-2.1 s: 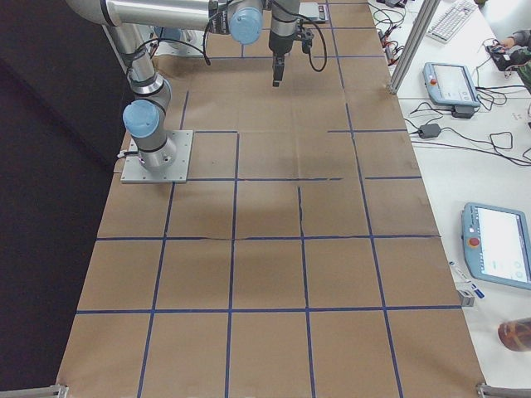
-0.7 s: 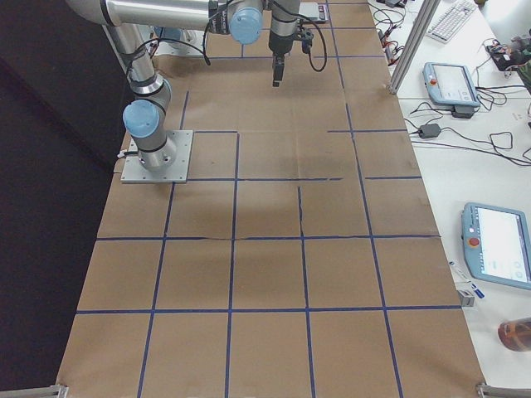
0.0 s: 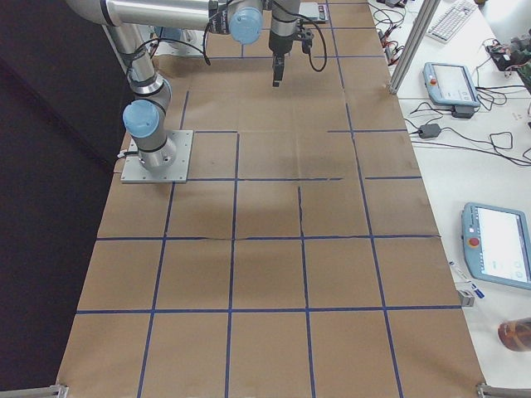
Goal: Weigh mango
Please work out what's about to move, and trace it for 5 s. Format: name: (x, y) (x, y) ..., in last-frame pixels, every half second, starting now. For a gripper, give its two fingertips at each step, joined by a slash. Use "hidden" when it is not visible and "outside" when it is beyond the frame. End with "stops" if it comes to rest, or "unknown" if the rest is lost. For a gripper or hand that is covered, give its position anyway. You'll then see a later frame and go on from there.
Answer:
robot's left gripper: outside/(268, 4) outside/(267, 4) outside/(268, 5) outside outside outside outside outside outside outside outside

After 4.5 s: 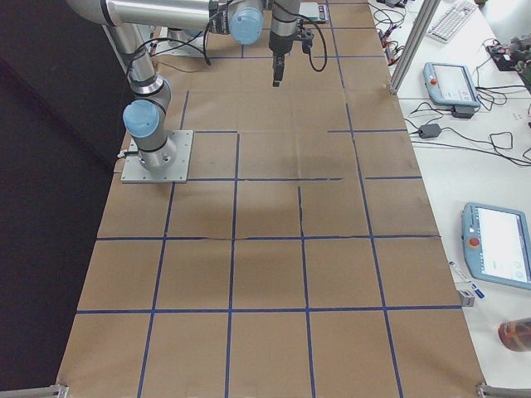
robot's left gripper: outside outside outside outside outside outside (311, 1)/(312, 6) (311, 6)/(312, 12) (311, 9)/(312, 15) (310, 8)/(312, 15) outside/(313, 7)

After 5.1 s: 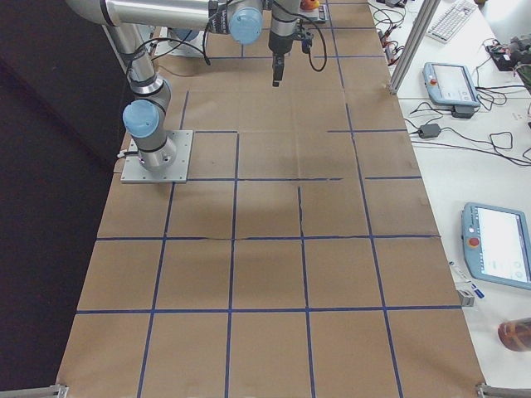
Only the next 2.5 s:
robot's left gripper: outside/(313, 5) outside/(303, 8) (295, 4)/(295, 16) (290, 2)/(289, 14) stops

